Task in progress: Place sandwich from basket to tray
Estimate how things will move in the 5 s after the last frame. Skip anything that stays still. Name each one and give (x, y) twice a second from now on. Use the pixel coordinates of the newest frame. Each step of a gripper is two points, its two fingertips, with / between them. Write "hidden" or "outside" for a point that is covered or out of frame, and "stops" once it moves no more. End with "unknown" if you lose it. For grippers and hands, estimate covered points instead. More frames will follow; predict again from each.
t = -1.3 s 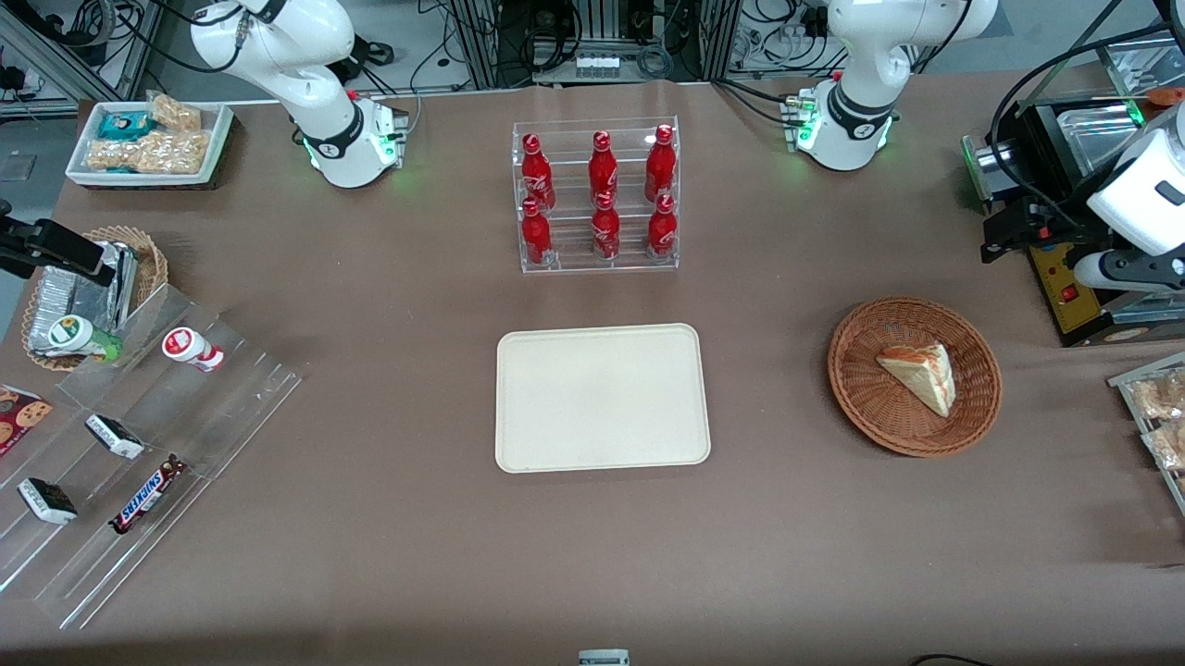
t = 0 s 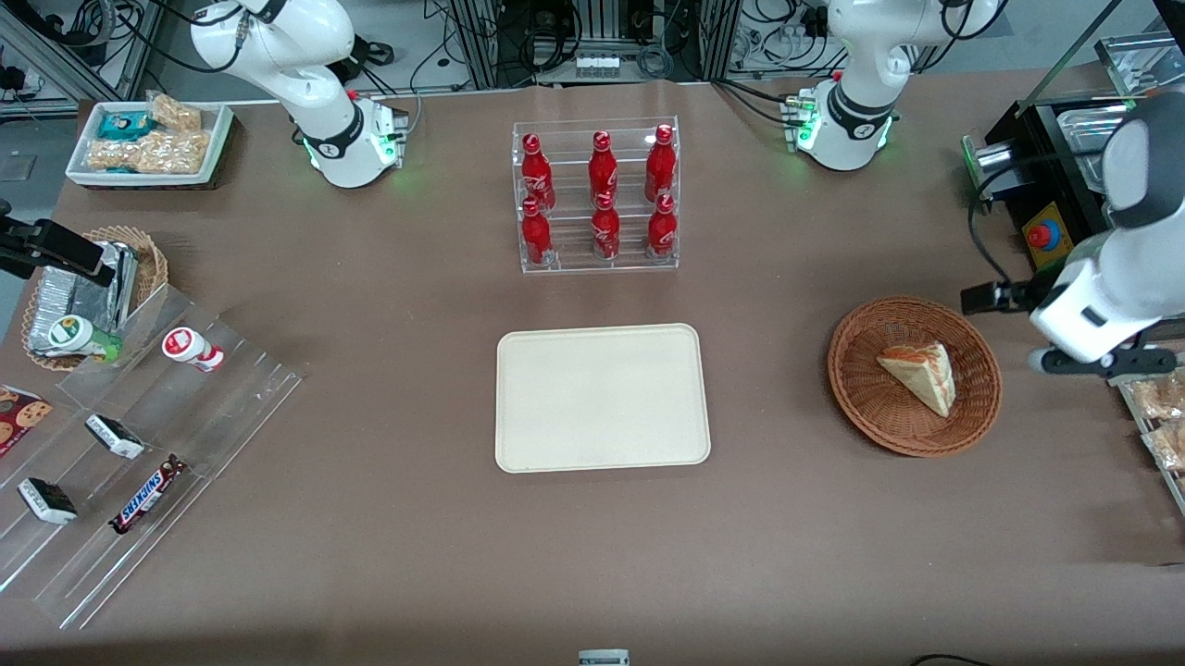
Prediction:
triangular sandwich: (922, 374) (922, 374) (922, 374) (921, 374) (892, 383) (743, 394) (635, 402) (605, 397) stops
gripper: (969, 306)/(1040, 304) (943, 351)/(999, 335) (932, 376)/(961, 340) (921, 375)/(934, 347) (894, 373)/(902, 362) (740, 378)/(747, 375) (619, 382)/(627, 381) (605, 376)/(613, 375) (582, 373)/(627, 366) (685, 375)/(742, 356) (858, 375)/(920, 358)

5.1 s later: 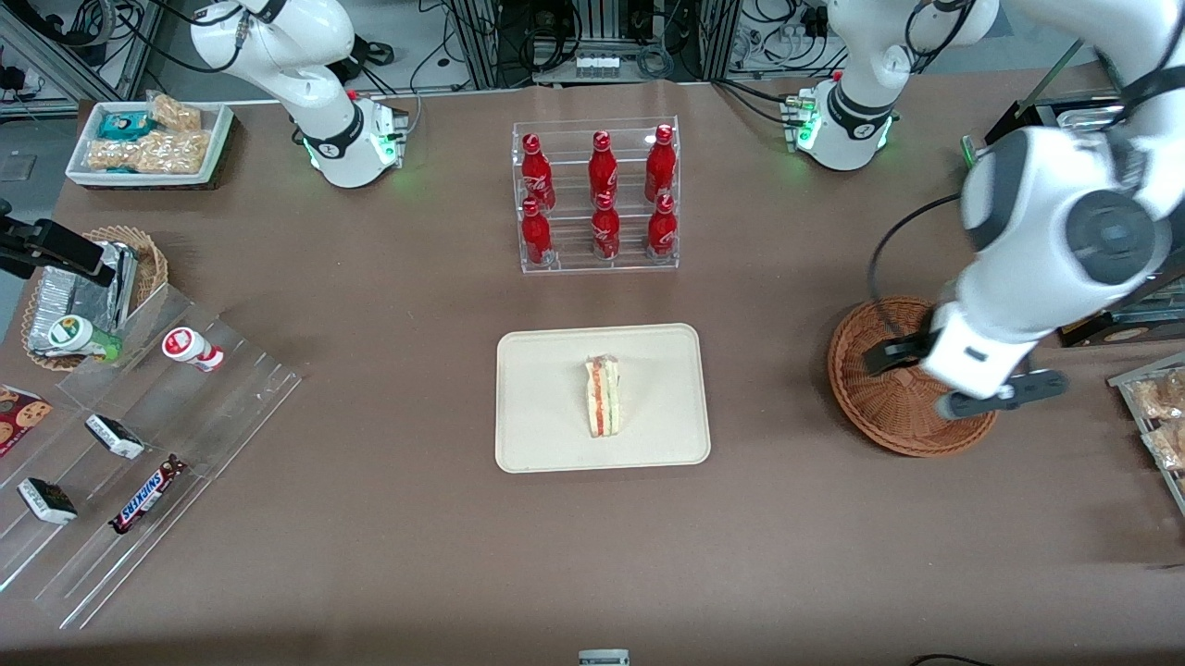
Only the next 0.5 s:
gripper: (876, 369)/(939, 354) (983, 306)/(1057, 303)

